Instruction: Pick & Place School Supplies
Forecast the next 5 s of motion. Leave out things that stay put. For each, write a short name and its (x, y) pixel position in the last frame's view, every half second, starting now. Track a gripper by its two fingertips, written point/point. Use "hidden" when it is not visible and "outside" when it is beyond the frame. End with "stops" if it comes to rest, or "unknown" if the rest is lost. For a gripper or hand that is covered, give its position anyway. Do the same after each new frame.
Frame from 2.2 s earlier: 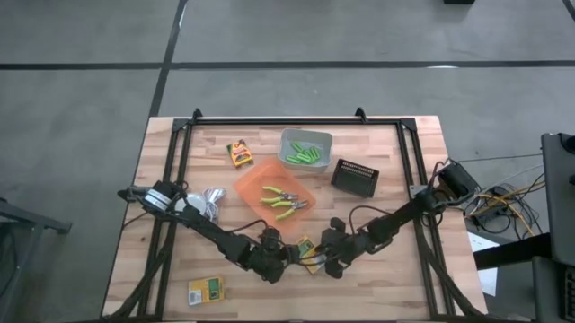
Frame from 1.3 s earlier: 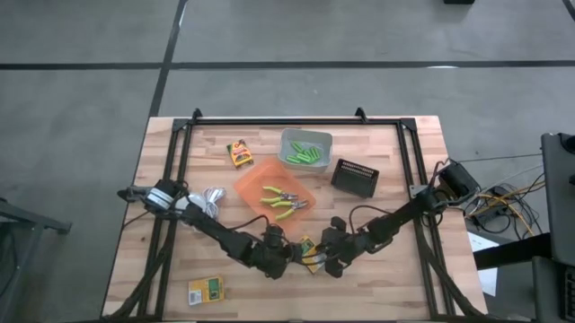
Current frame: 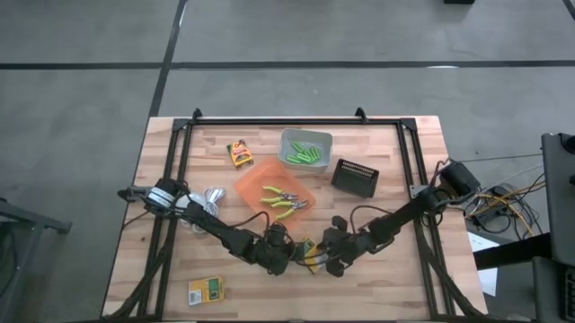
yellow crayon box with barcode: (311, 255) (313, 256) (314, 233) (308, 208) (286, 179) (297, 166) (308, 161) (319, 161) (330, 161) stops
robot's left gripper: (304, 250)/(306, 250) (305, 249)/(307, 249) (312, 244)/(314, 244) (293, 197)/(295, 198) (268, 168)/(269, 169) (276, 153)/(277, 155) (304, 150)/(305, 152) (322, 150)/(323, 152) (326, 146)/(327, 148) (325, 149)/(326, 151) (325, 151)/(326, 153)
robot's right gripper: (317, 245)/(317, 245) (325, 232)/(325, 232) (343, 213)/(343, 213) (343, 214)/(343, 214) (343, 208)/(343, 208) (343, 199)/(343, 199) (345, 193)/(345, 193) (353, 180)/(353, 180) (366, 175)/(366, 175) (386, 170)/(387, 170) (388, 162)/(388, 162)

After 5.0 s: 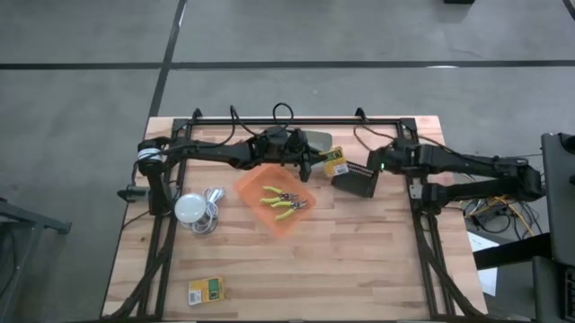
yellow crayon box with barcode: (334, 161) (334, 164) (334, 166) (334, 169) (336, 177) (335, 185) (335, 192) stops
black mesh basket: (355, 179) (351, 186) (347, 194) (344, 202) (344, 202) (344, 202) (344, 202) (342, 201) stops
robot's left gripper: (325, 151)/(326, 153) (325, 151)/(326, 153) (325, 151)/(326, 153) (325, 153)/(325, 155) (327, 164)/(328, 166) (328, 165)/(329, 167) (332, 179)/(332, 181) (332, 179)/(333, 182) (332, 179)/(332, 183) (338, 158)/(338, 163) (280, 118)/(283, 122)
robot's right gripper: (388, 162)/(388, 162) (374, 157)/(374, 157) (358, 172)/(358, 172) (345, 187)/(345, 187) (352, 149)/(352, 149) (366, 141)/(366, 141) (347, 152)/(347, 152) (344, 153)/(344, 153) stops

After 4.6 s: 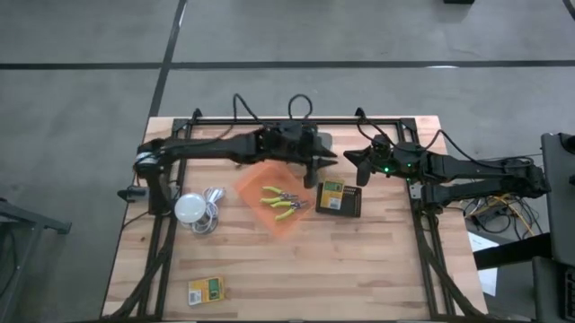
robot's left gripper: (334, 151)/(334, 156) (266, 121)/(270, 125) (252, 146)/(257, 147) (244, 146)/(247, 149) (231, 136)/(235, 138) (238, 145)/(241, 147) (239, 136)/(242, 135) (232, 149)/(235, 147) (228, 154)/(231, 152) (229, 152)/(232, 150) (236, 140)/(239, 139)
robot's right gripper: (344, 154)/(344, 154) (342, 162)/(342, 162) (322, 169)/(322, 169) (319, 163)/(319, 163) (311, 142)/(311, 142) (282, 127)/(282, 127) (274, 121)/(274, 121) (261, 124)/(261, 124) (258, 132)/(258, 132) (258, 124)/(258, 124) (262, 128)/(262, 128)

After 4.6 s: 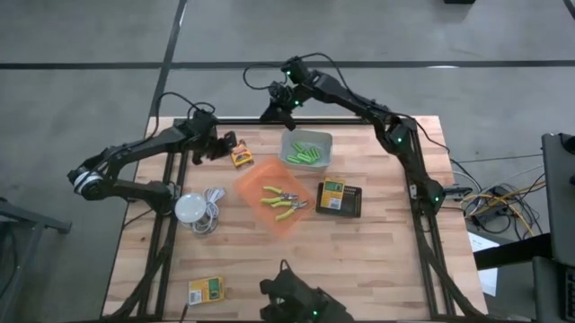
robot's left gripper: (230, 151)/(233, 149) (235, 140)/(238, 139) (235, 139)/(238, 139) (236, 136)/(239, 135) (237, 134)/(240, 133) (237, 134)/(239, 134) (233, 147)/(236, 148) (244, 158)/(245, 162) (238, 155)/(240, 158) (242, 162)/(244, 165) (245, 159)/(247, 163)
robot's right gripper: (260, 122)/(260, 122) (262, 122)/(262, 122) (288, 71)/(288, 71) (332, 42)/(332, 42) (340, 61)/(340, 61) (316, 115)/(317, 115) (318, 133)/(318, 133) (331, 126)/(331, 126) (341, 129)/(341, 129) (352, 134)/(352, 134) (351, 134)/(351, 134)

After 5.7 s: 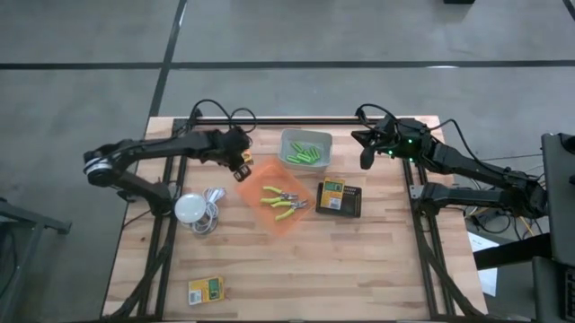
yellow and red crayon box: (240, 153) (240, 153) (240, 153) (240, 153) (239, 153) (234, 161) (228, 169) stops
robot's left gripper: (240, 157)/(243, 160) (240, 156)/(243, 158) (239, 152)/(243, 153) (243, 149)/(246, 149) (243, 150)/(246, 150) (236, 161)/(240, 161) (228, 169)/(231, 169) (232, 153)/(236, 154) (250, 162)/(253, 163) (253, 163)/(256, 165) (253, 169)/(256, 171)

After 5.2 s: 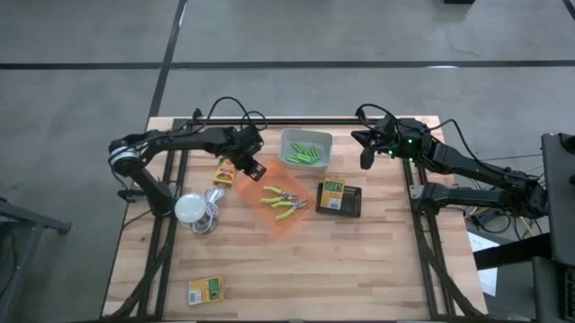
yellow and red crayon box: (226, 172) (226, 172) (226, 172) (226, 172) (226, 172) (226, 172) (226, 172) (230, 173) (244, 197) (254, 231) (273, 248)
orange tray with pliers: (274, 196) (275, 186) (277, 168) (279, 160) stops
gray tub with green batteries: (305, 150) (308, 147) (315, 142) (319, 139) stops
robot's left gripper: (255, 168)/(257, 169) (258, 156)/(258, 157) (264, 140)/(264, 141) (264, 130)/(264, 131) (242, 134)/(243, 135) (228, 166)/(234, 167) (226, 160)/(232, 162) (231, 166)/(237, 167) (245, 185)/(250, 188) (257, 221)/(263, 223) (278, 245)/(283, 247)

